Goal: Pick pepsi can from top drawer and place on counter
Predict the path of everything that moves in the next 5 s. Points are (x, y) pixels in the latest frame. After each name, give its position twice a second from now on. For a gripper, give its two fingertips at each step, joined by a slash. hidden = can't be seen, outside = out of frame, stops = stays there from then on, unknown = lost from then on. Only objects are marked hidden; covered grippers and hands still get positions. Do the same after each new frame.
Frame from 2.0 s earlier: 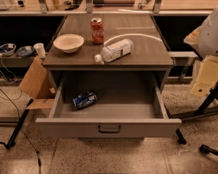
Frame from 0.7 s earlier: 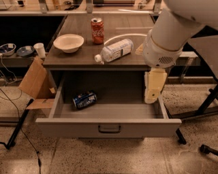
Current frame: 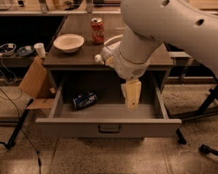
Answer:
robot gripper: (131, 109)/(107, 63) (131, 109)/(106, 64) (117, 107)/(91, 65) (98, 104)/(69, 68) (89, 103)/(60, 71) (88, 103)/(60, 75) (92, 105)/(67, 79) (94, 107)/(70, 82) (94, 109)/(73, 85) (94, 111)/(74, 88) (92, 110)/(79, 93)

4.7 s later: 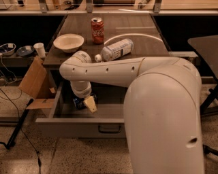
blue pepsi can: (85, 100) (87, 101) (89, 100) (92, 97) (99, 96) (102, 89) (102, 75) (98, 59) (98, 50) (96, 44) (93, 42)
robot gripper: (94, 112)/(74, 89) (91, 109)/(81, 94) (91, 107)/(85, 94) (95, 105)/(88, 91) (102, 104)/(94, 89) (105, 99)/(98, 82) (103, 86)/(97, 68) (99, 71)/(94, 53) (99, 62)/(95, 45) (97, 55)/(94, 39) (94, 52)/(91, 37)

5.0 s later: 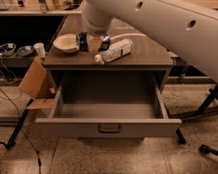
blue pepsi can: (93, 42) (85, 42) (76, 40) (68, 38) (66, 38) (65, 40) (66, 40) (70, 41) (75, 42) (78, 42) (80, 41)
robot gripper: (94, 52)/(91, 37) (86, 52)/(83, 36) (77, 50)/(73, 35) (71, 48)/(64, 33) (69, 48)/(62, 33) (69, 48)/(61, 34) (69, 48)/(62, 34) (74, 49)/(66, 35) (78, 50)/(71, 36) (81, 50)/(73, 36) (83, 49)/(76, 35)

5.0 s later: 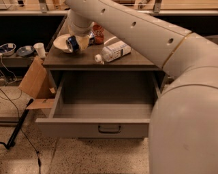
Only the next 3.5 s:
blue pepsi can: (80, 41) (81, 41) (81, 42) (81, 43) (79, 41) (83, 49) stops
robot gripper: (83, 49)/(76, 35) (84, 49)/(76, 35) (84, 50)/(77, 36) (84, 51)/(77, 36) (82, 49)/(75, 35) (86, 53)/(73, 35) (88, 55)/(69, 31) (90, 57)/(65, 27)

